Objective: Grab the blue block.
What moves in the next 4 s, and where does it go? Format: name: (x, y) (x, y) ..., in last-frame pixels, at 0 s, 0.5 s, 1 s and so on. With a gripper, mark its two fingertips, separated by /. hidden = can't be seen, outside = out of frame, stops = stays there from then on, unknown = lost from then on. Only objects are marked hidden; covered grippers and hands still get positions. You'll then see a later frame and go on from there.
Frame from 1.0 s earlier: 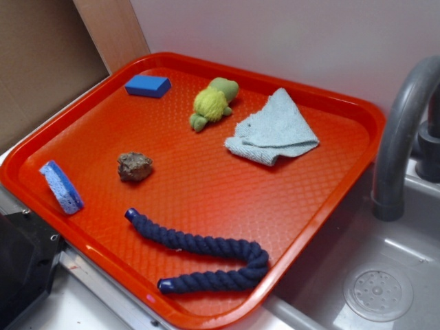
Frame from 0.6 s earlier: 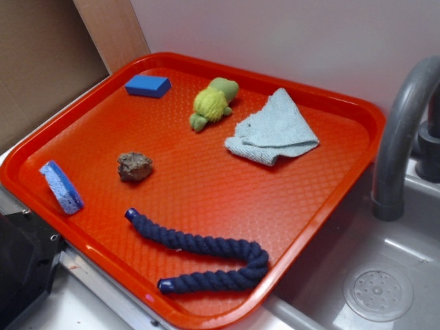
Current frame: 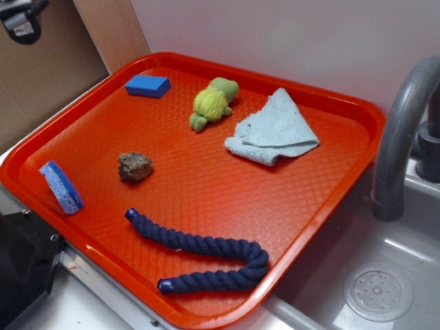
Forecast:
blue rectangular block: (148, 87) (148, 87) (148, 87) (148, 87) (148, 87) (147, 88) (148, 85) (124, 100) (94, 65)
black robot gripper: (28, 39)/(38, 0) (78, 60)/(87, 15) (112, 85)/(126, 42) (128, 100)/(146, 61) (131, 110)/(151, 72) (135, 106)/(146, 78) (137, 102)/(144, 77) (127, 114)/(115, 94) (114, 69)/(75, 57)

